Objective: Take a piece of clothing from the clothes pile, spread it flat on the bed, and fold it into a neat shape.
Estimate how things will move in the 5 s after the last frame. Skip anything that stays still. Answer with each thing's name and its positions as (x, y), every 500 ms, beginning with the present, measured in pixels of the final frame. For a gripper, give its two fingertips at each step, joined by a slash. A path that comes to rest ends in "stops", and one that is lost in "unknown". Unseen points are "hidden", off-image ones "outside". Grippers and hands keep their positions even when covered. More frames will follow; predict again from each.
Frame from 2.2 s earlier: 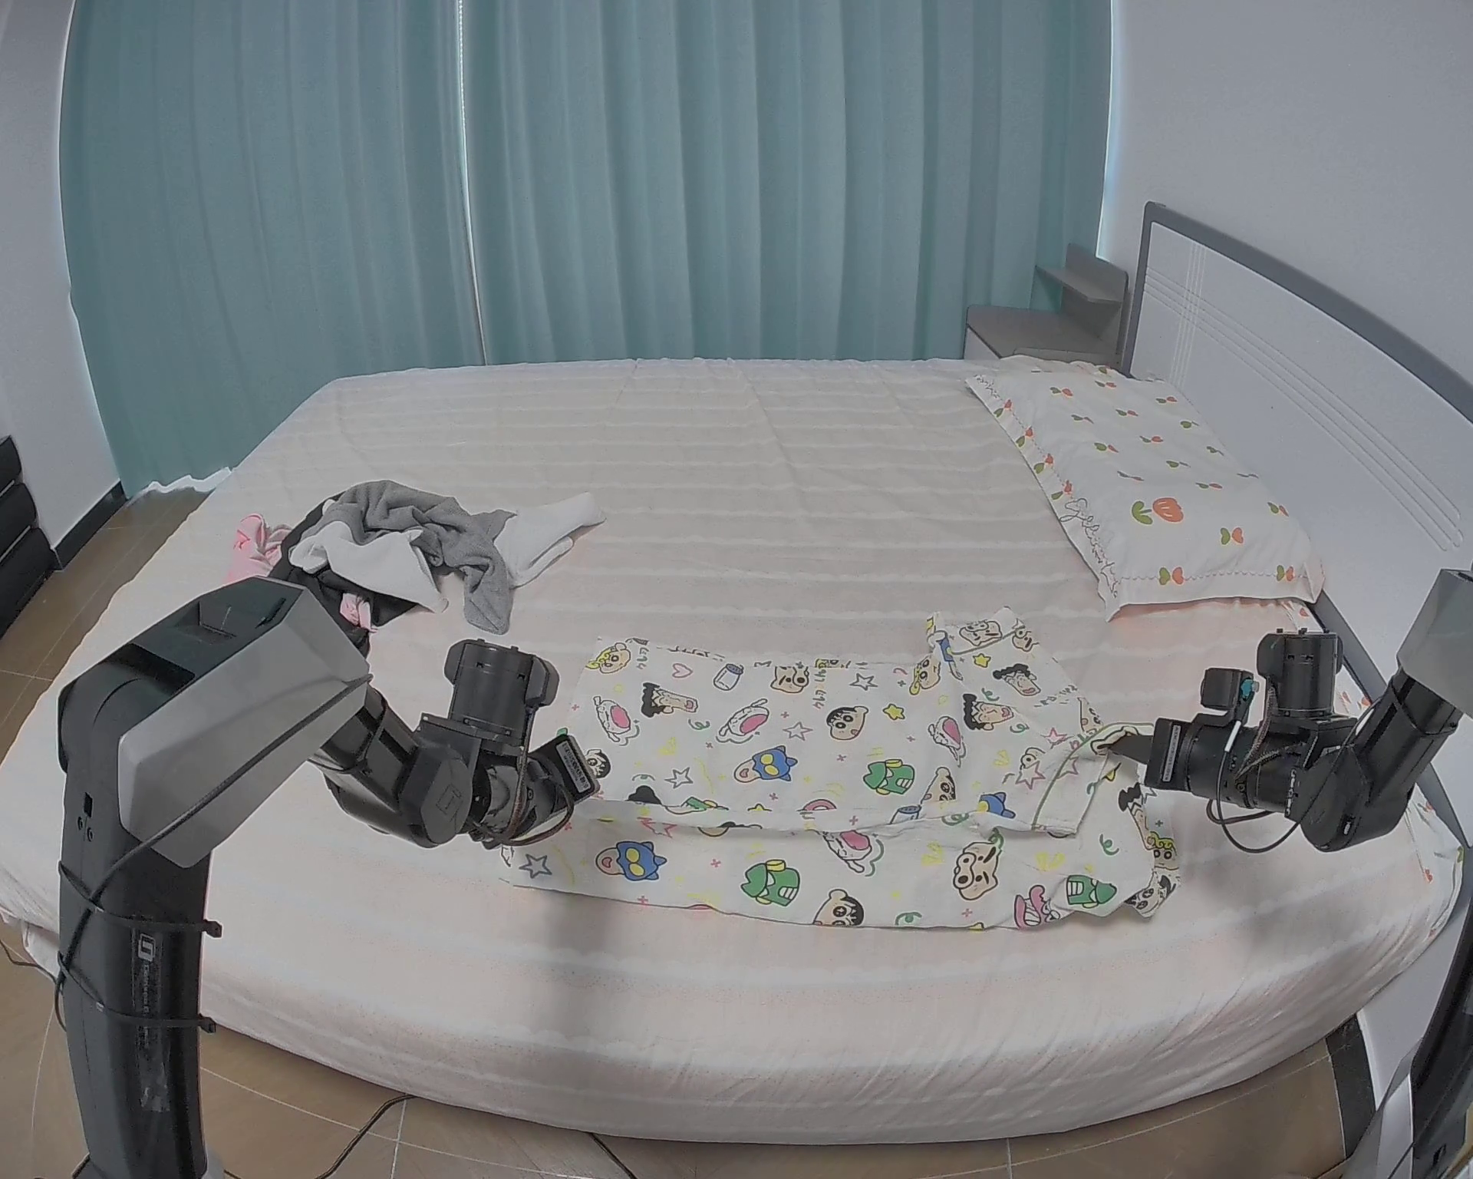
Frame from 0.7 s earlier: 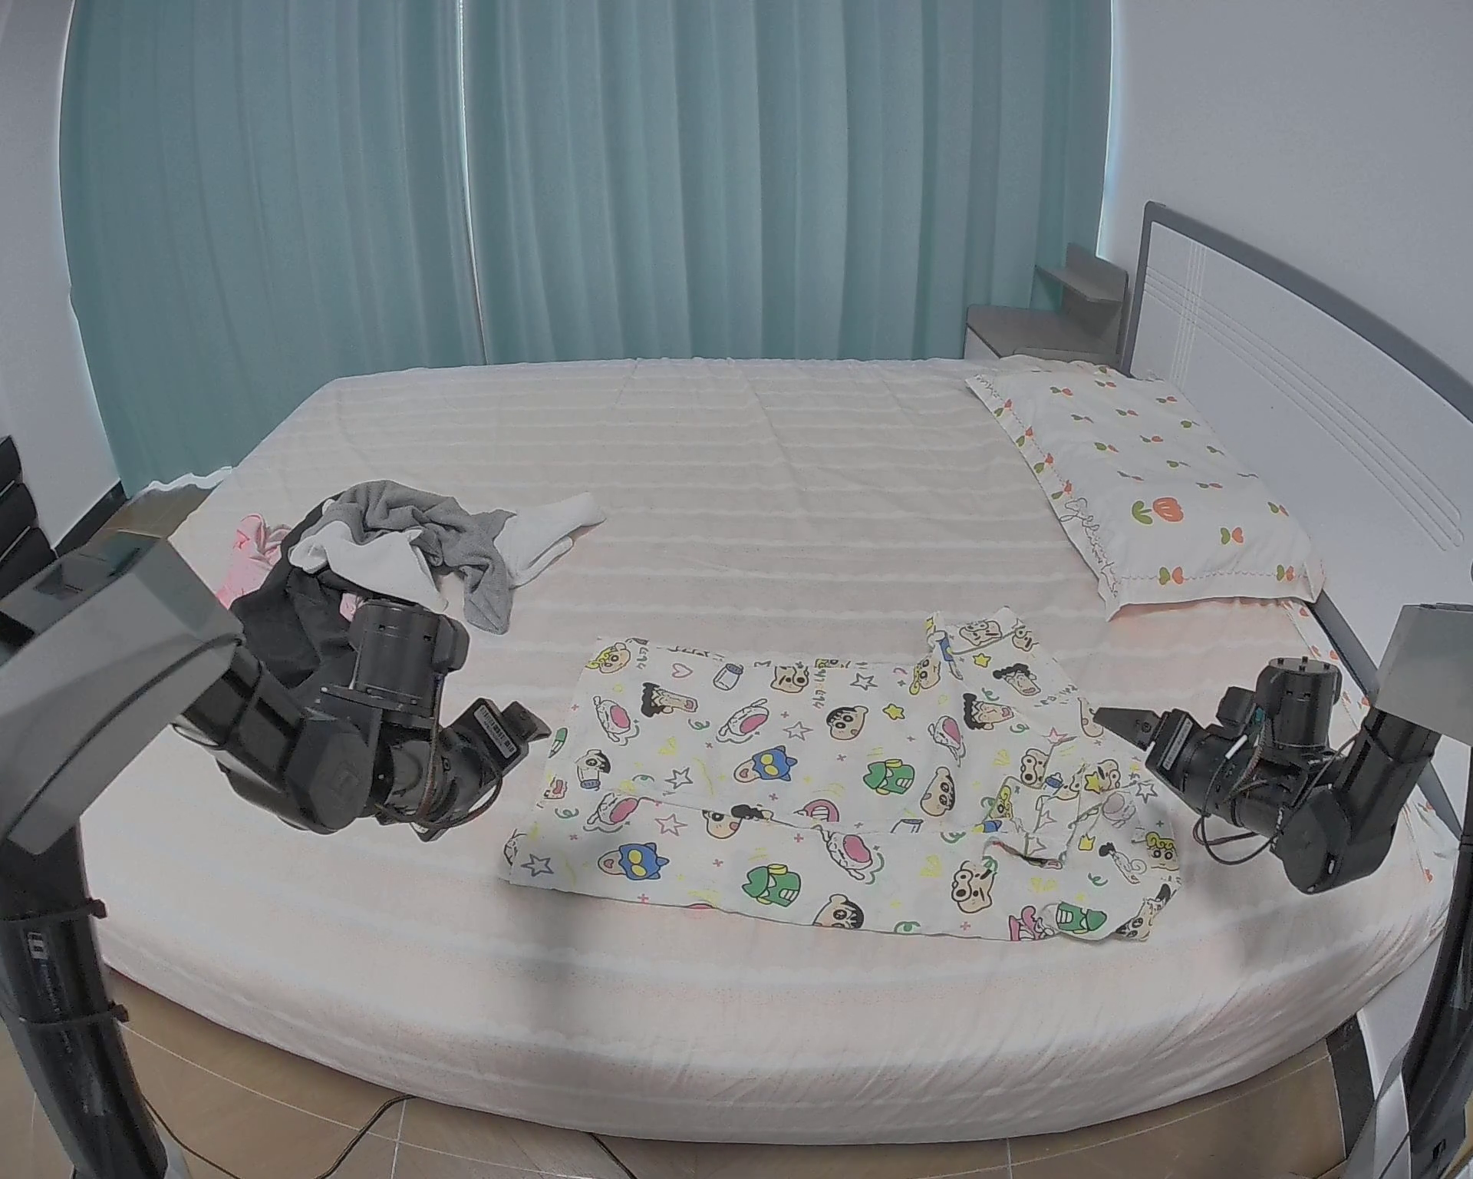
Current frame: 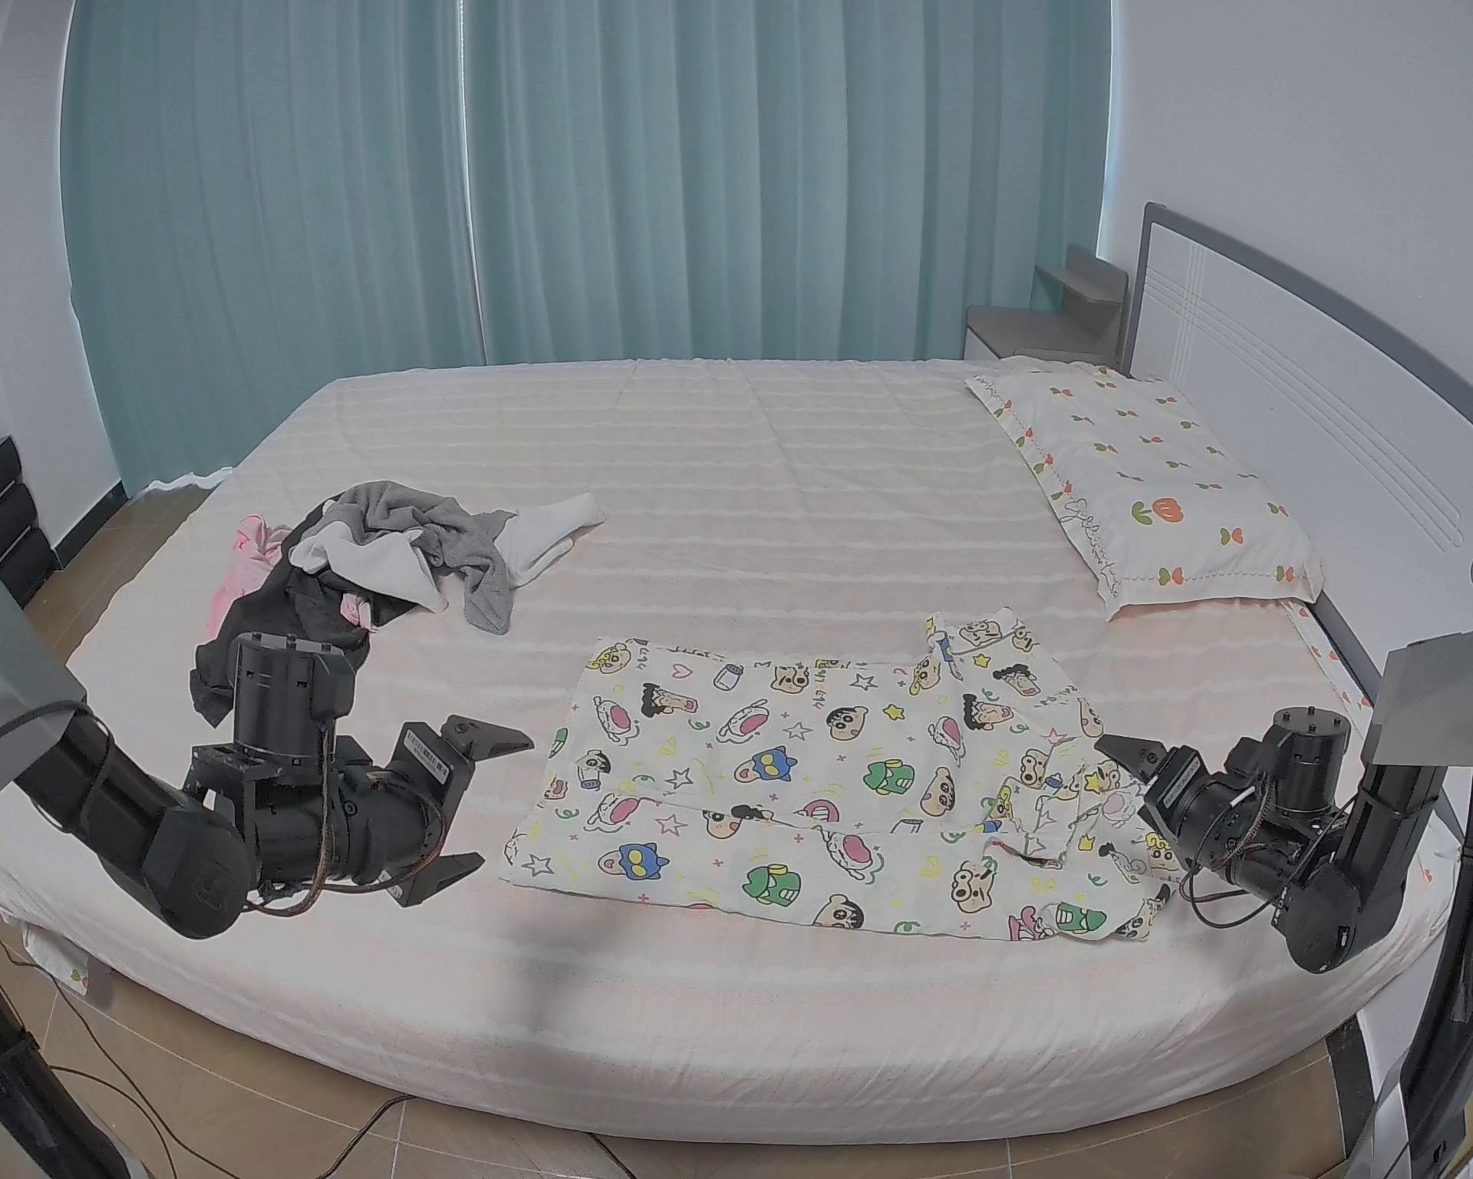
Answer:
white cartoon-print shirt: (854, 790) (852, 815) (849, 829) stops
robot's left gripper: (479, 862)/(526, 754) (491, 879)/(529, 779) (491, 918)/(531, 822) stops
robot's right gripper: (1102, 746)/(1142, 812) (1080, 781)/(1120, 846) (1042, 837)/(1098, 886) (1035, 848)/(1072, 877) (1071, 860)/(1074, 862) (1065, 852)/(1068, 855) (1068, 874)/(1072, 876) (1030, 911)/(1103, 927) (1053, 903)/(1137, 929) (1079, 822)/(1142, 863) (1087, 838)/(1149, 879)

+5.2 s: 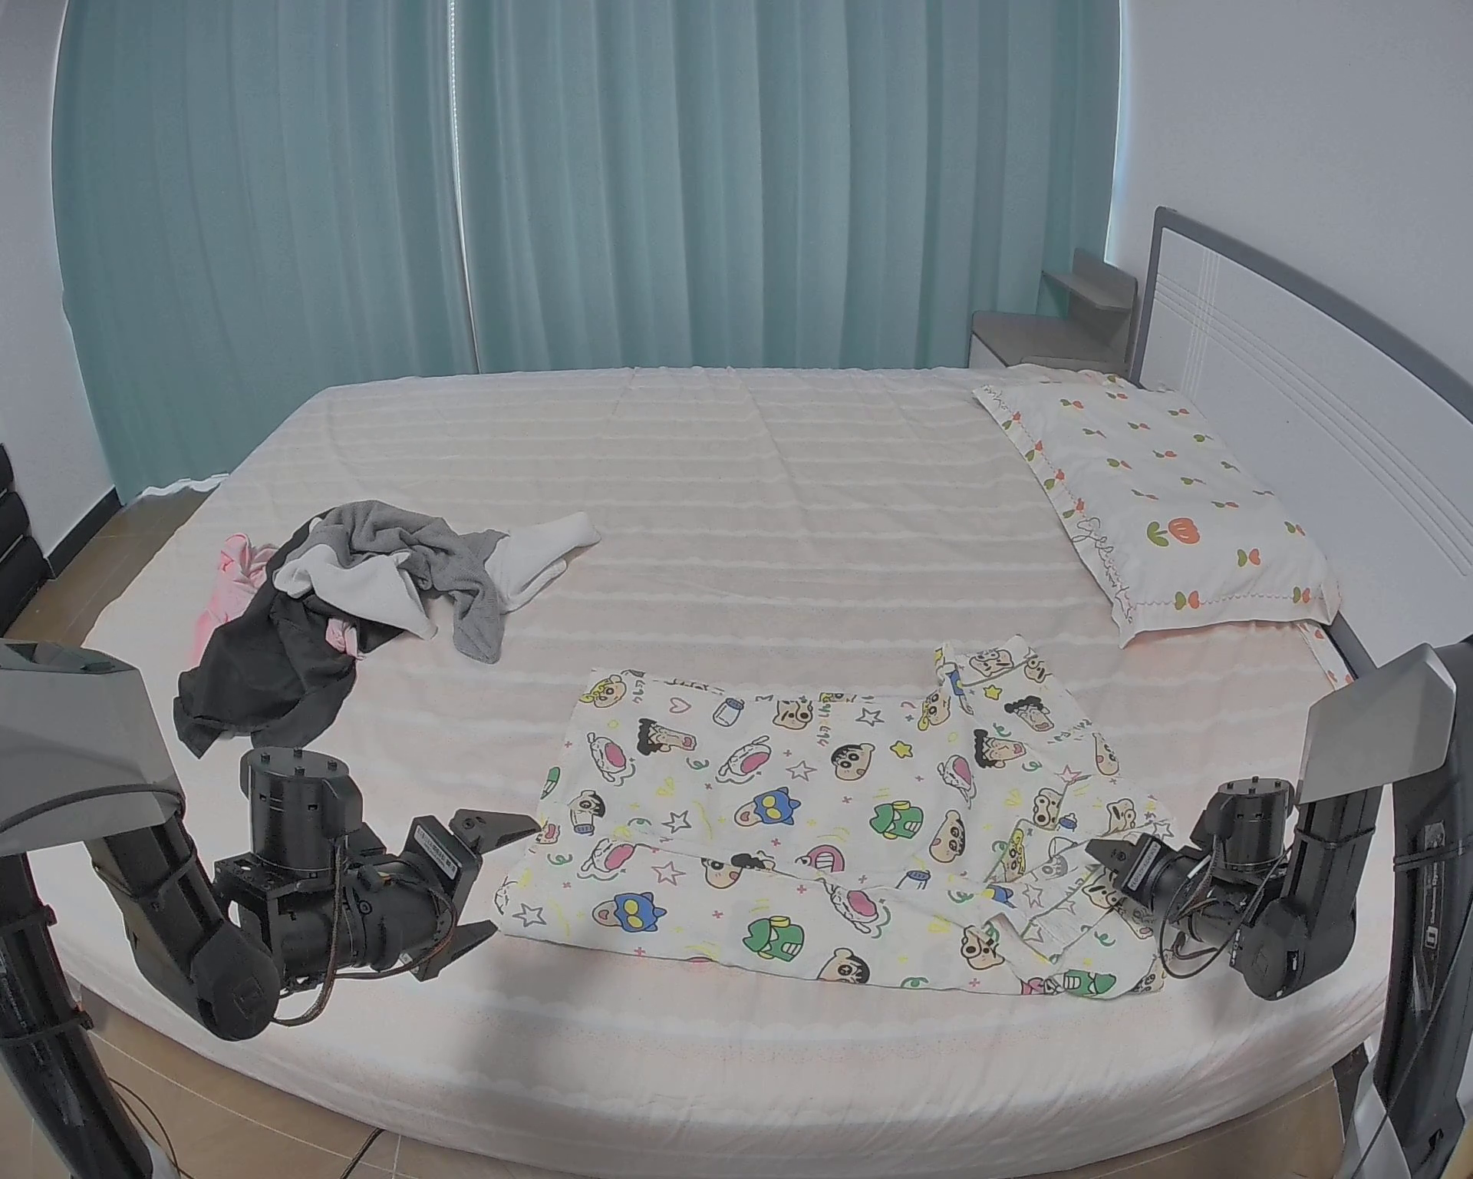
robot's right gripper: (1096, 850)/(1136, 877) (1121, 861)/(1124, 862) (1128, 892)/(1131, 893) (1127, 914)/(1130, 915) (1127, 948)/(1131, 948) (1112, 966)/(1116, 966) (1063, 968)/(1161, 970) (1105, 913)/(1176, 918) (1093, 912)/(1144, 912) (1077, 931)/(1124, 923) (1089, 941)/(1092, 940)

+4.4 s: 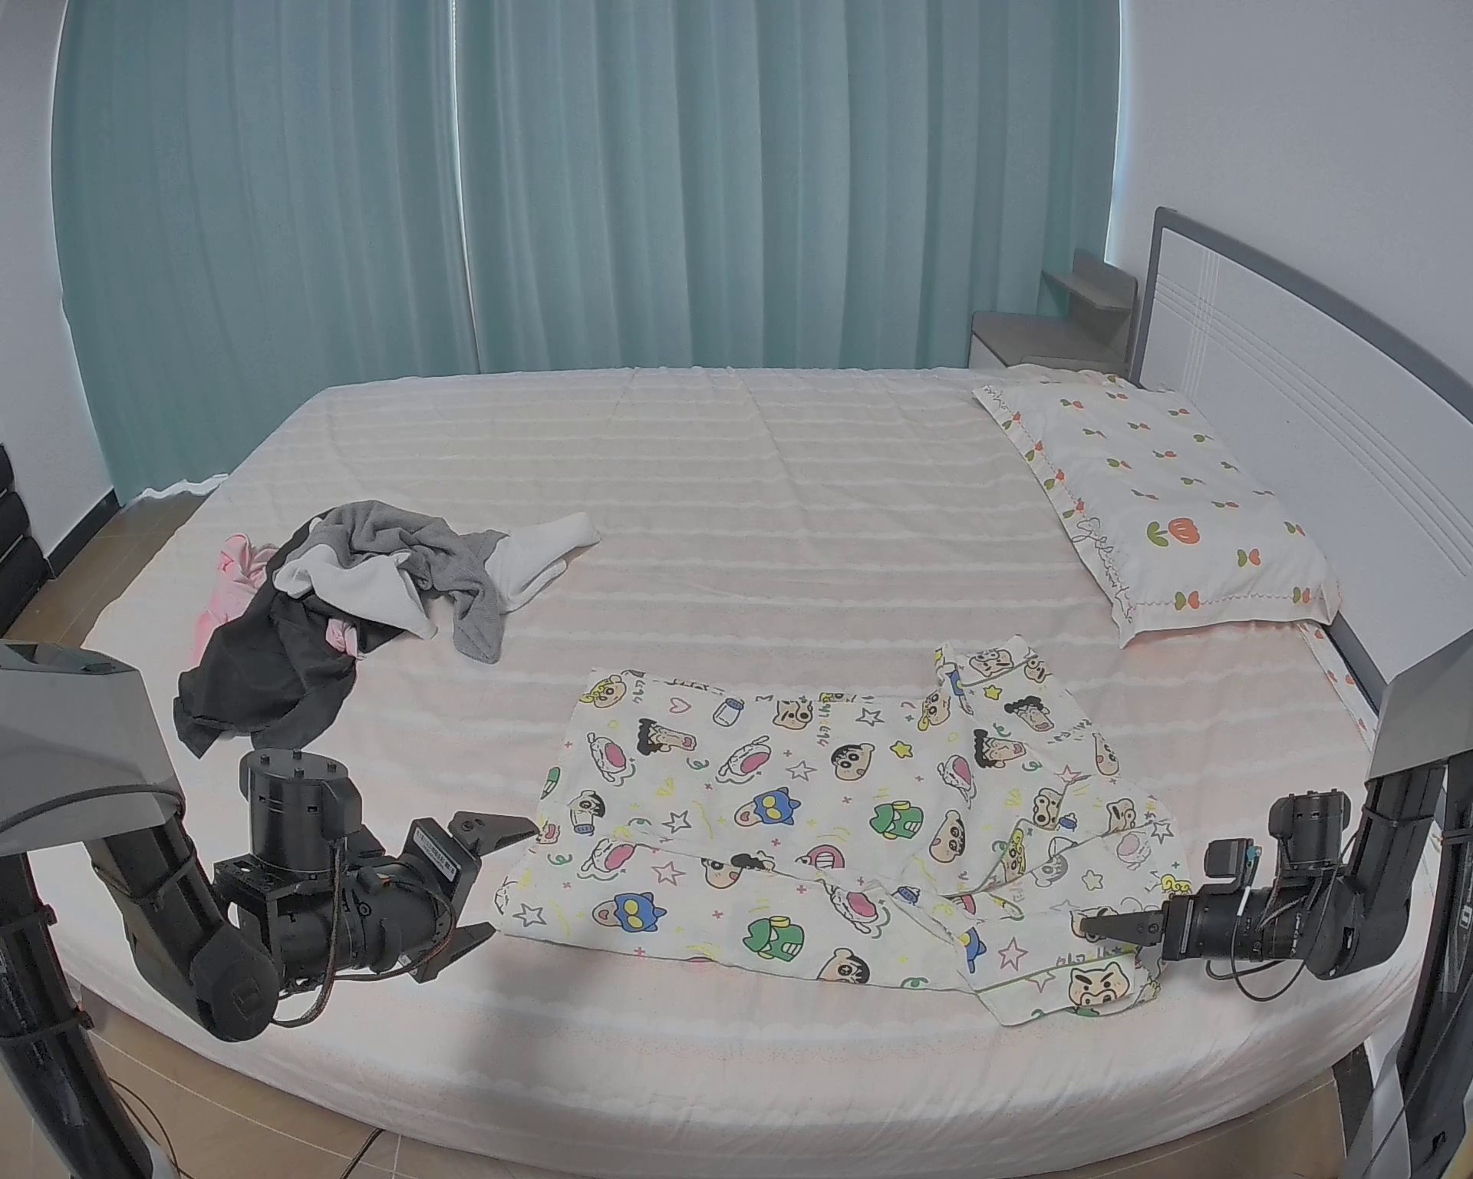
robot's right gripper: (1081, 924)/(1127, 921) (1088, 941)/(1097, 938) (1104, 905)/(1107, 904) (1112, 876)/(1114, 875) (1099, 874)/(1122, 868) (1120, 835)/(1172, 839) (1077, 866)/(1129, 880) (1013, 951)/(1083, 978) (999, 935)/(1068, 971) (987, 938)/(1060, 972) (977, 933)/(1054, 967)

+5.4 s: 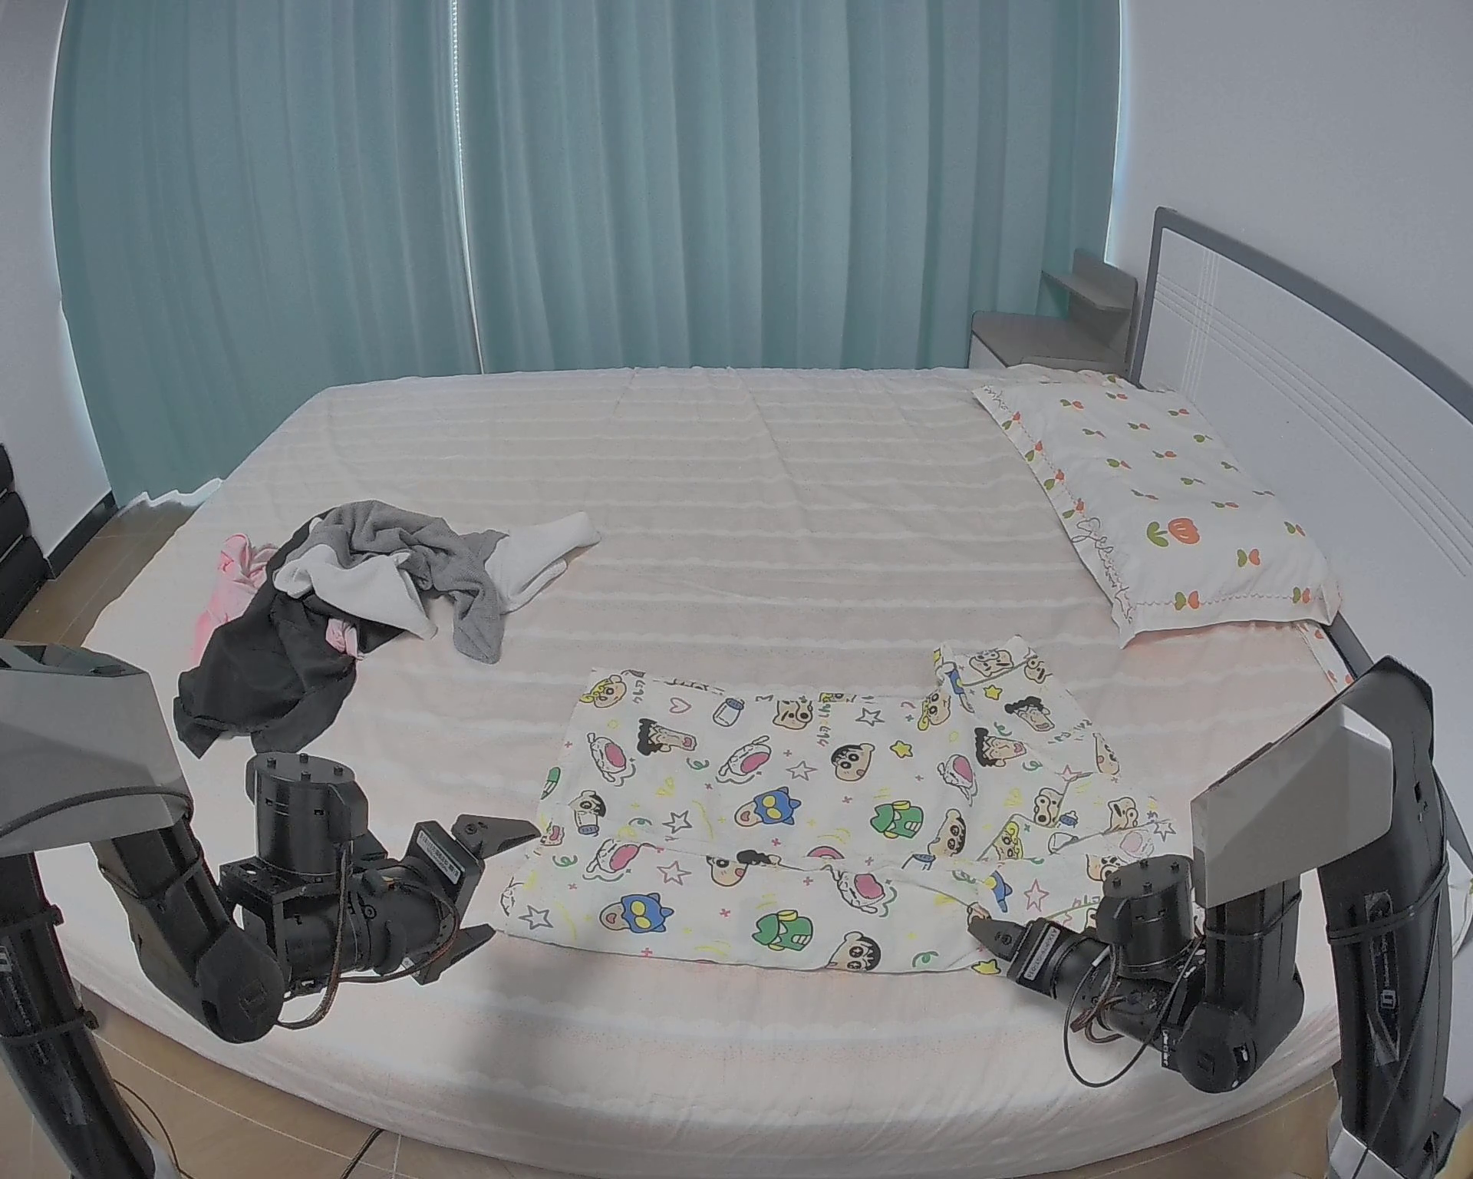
robot's left gripper: (491, 928)/(533, 834) (491, 928)/(533, 835) (492, 925)/(534, 832) (493, 923)/(536, 830) (494, 924)/(536, 832) (493, 924)/(536, 833) (494, 924)/(536, 832) (494, 924)/(536, 832) (493, 924)/(536, 832) (483, 894)/(520, 796) (480, 844)/(533, 760)
robot's right gripper: (978, 921)/(1054, 956) (1013, 933)/(1031, 941) (1014, 950)/(1017, 951) (990, 951)/(994, 952) (958, 934)/(1041, 963) (980, 881)/(1054, 918) (993, 910)/(1064, 939) (923, 843)/(995, 872) (907, 877)/(985, 893) (962, 834)/(1028, 868) (980, 829)/(1045, 865)

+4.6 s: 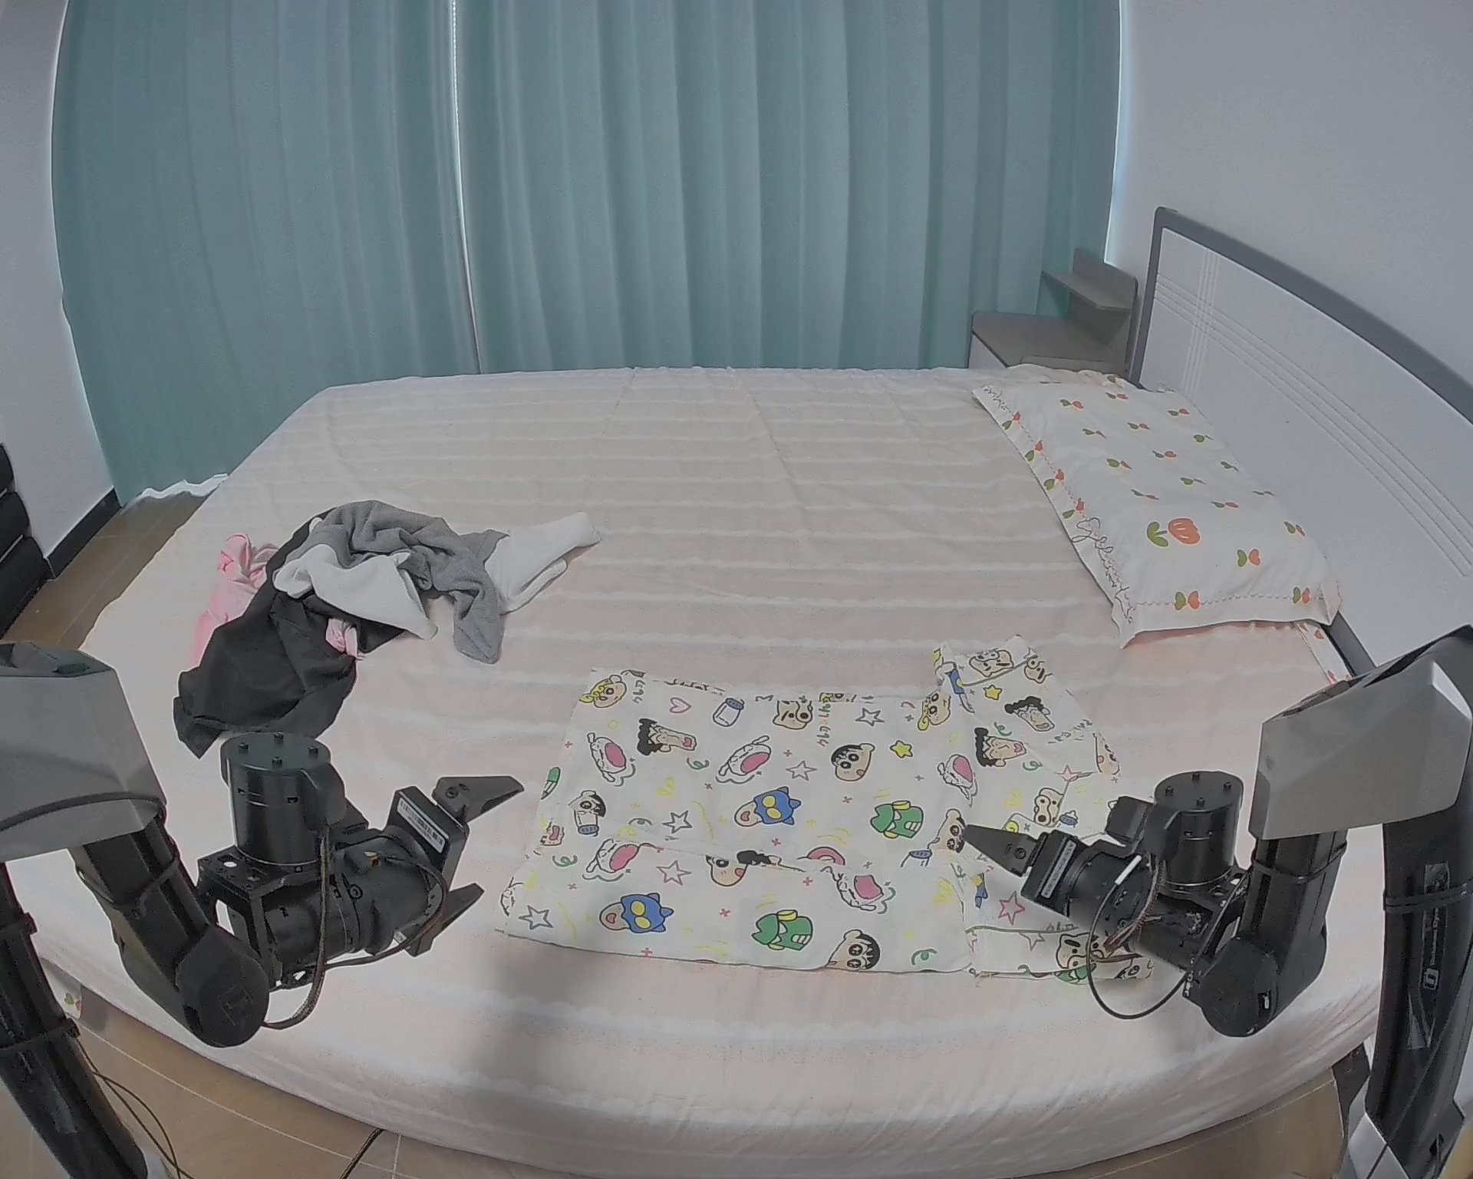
white cartoon-print shirt: (856, 824) (854, 850) stops
robot's left gripper: (476, 882)/(513, 783) (484, 839)/(542, 761) (519, 883)/(602, 860) (499, 890)/(583, 882) (531, 906)/(569, 903) (521, 927)/(525, 927) (510, 945)/(515, 945) (463, 942)/(550, 942) (469, 902)/(545, 879) (464, 920)/(536, 890) (465, 920)/(536, 891)
robot's right gripper: (973, 830)/(1039, 866) (980, 829)/(1045, 865) (976, 838)/(1043, 872) (972, 850)/(1040, 881) (971, 854)/(1040, 884) (969, 858)/(1039, 887) (970, 858)/(1039, 886) (989, 842)/(1060, 867) (1054, 846)/(1121, 850) (1061, 901)/(1122, 892) (1056, 935)/(1112, 918)

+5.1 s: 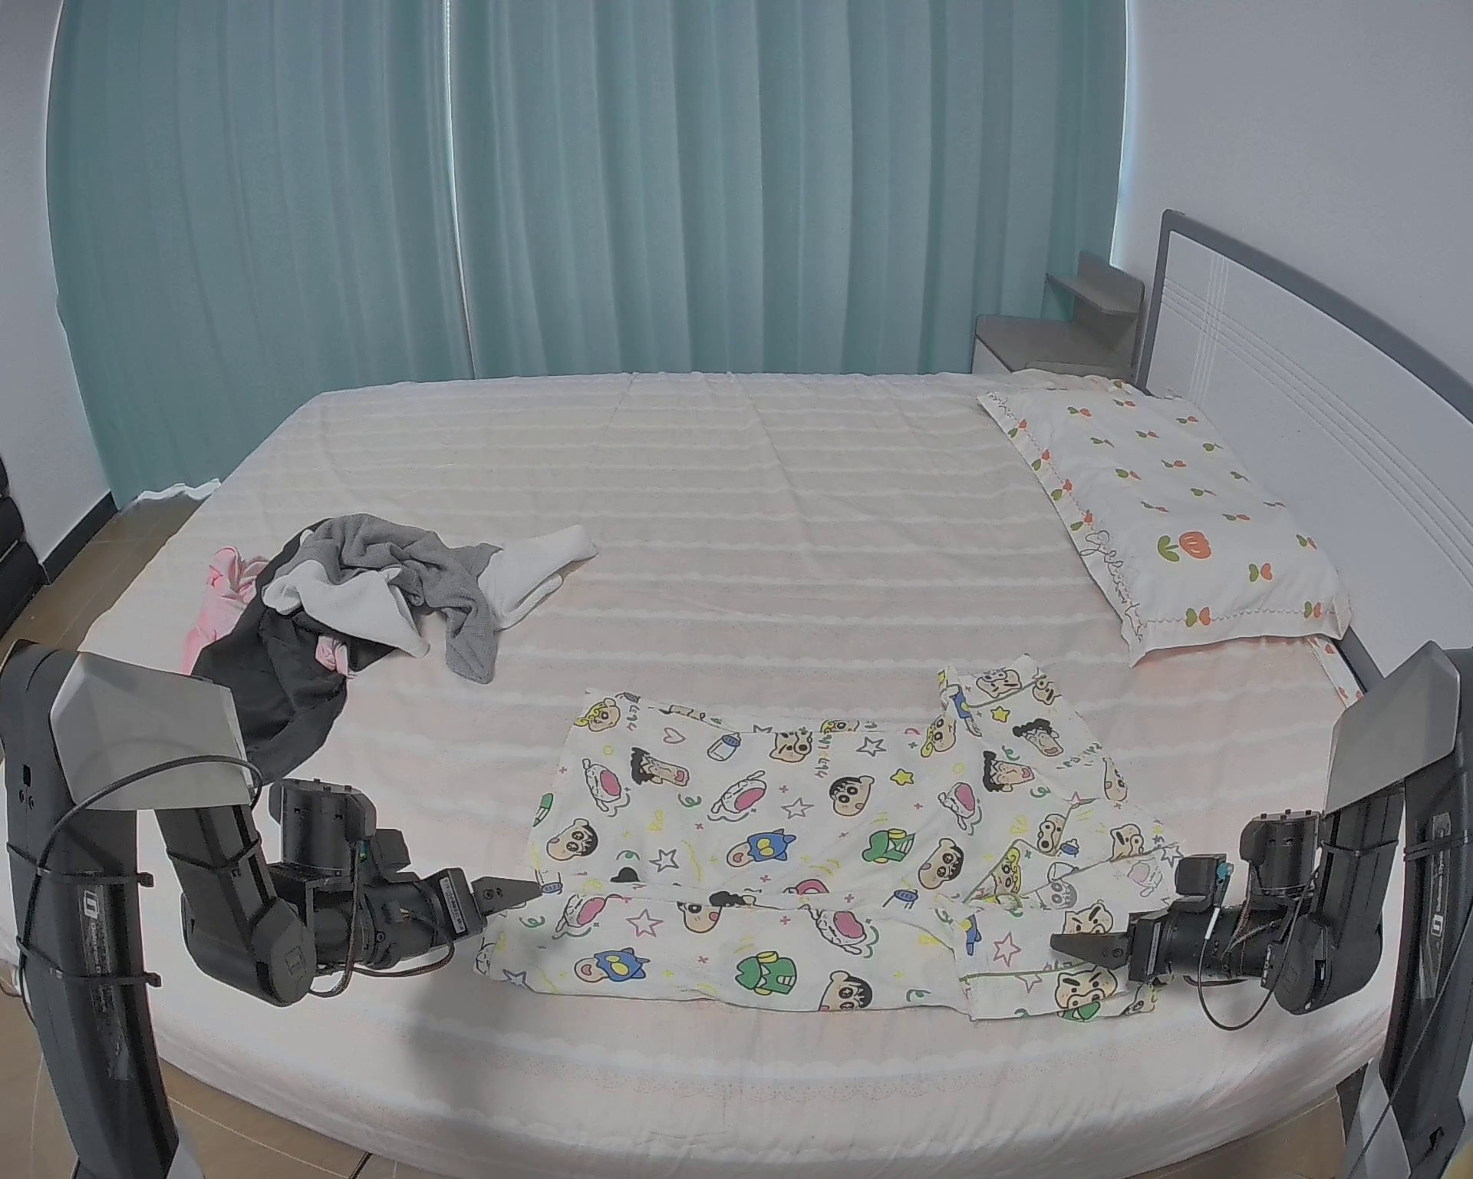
robot's left gripper: (465, 920)/(536, 891) (465, 920)/(537, 891) (466, 919)/(537, 890) (466, 916)/(538, 886) (504, 881)/(579, 849) (517, 879)/(598, 861) (528, 880)/(609, 864) (517, 882)/(599, 866) (530, 875)/(611, 860) (548, 869)/(550, 868) (528, 873)/(531, 872)
robot's right gripper: (1053, 939)/(1109, 922) (1073, 937)/(1076, 935) (1085, 902)/(1087, 902) (1097, 871)/(1100, 871) stops

